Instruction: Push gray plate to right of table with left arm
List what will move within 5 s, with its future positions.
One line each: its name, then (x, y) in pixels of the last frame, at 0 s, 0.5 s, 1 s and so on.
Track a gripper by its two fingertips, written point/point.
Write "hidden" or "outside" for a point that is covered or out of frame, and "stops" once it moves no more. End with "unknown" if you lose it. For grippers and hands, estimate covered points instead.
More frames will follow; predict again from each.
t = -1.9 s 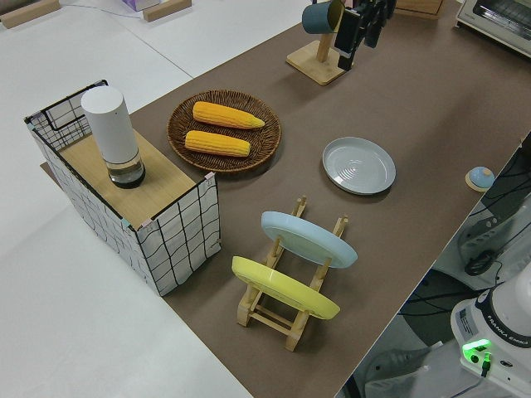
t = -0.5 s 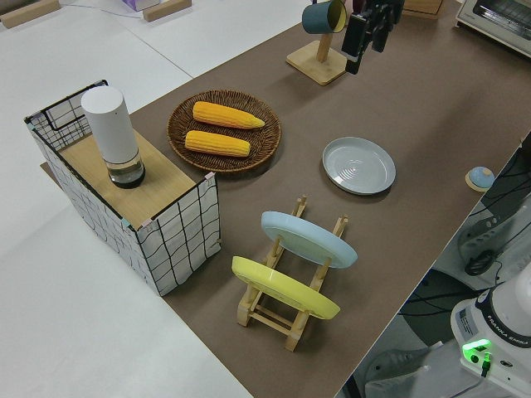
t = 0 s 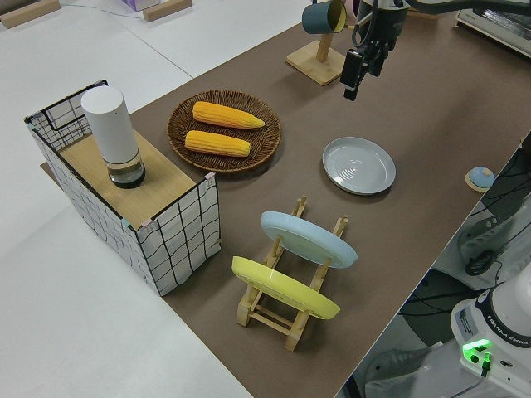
black robot gripper: (349, 99)/(374, 75) (350, 123)/(373, 99) (348, 136)/(370, 112) (345, 148)/(368, 124) (343, 163)/(364, 140) (340, 178)/(359, 156) (338, 193)/(355, 172) (339, 194)/(350, 182) (341, 196)/(345, 191) (344, 192)/(348, 188) (347, 188)/(350, 184)

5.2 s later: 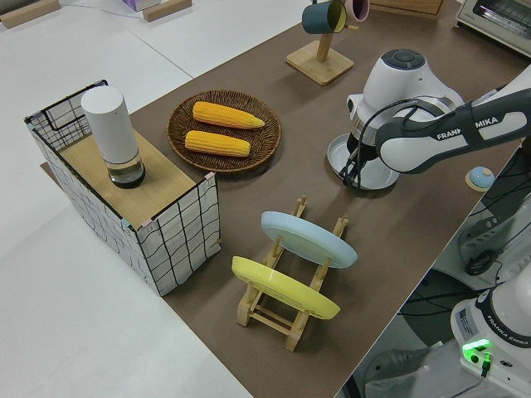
gray plate: (363, 162) (375, 151) (386, 140) (396, 128) (403, 119) (412, 110) (435, 95) (444, 88) (449, 84) (454, 80) (454, 80)
black robot gripper: (348, 187)/(351, 183) (361, 175)/(363, 171) (371, 162)/(374, 159) (381, 150)/(383, 146) (390, 140)/(392, 137) (400, 130)/(402, 127) (425, 113)/(427, 110) (435, 106)/(438, 103) (440, 102)/(443, 100) stops

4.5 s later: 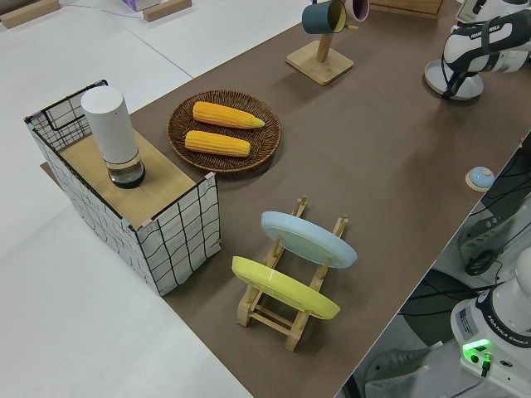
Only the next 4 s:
black robot gripper: (445, 99)/(447, 96) (441, 100)/(444, 97) (438, 102)/(441, 99) (425, 99)/(432, 91) (412, 96)/(423, 83) (394, 93)/(410, 76) (375, 89)/(397, 69) (361, 79)/(387, 60) (347, 69)/(377, 50)

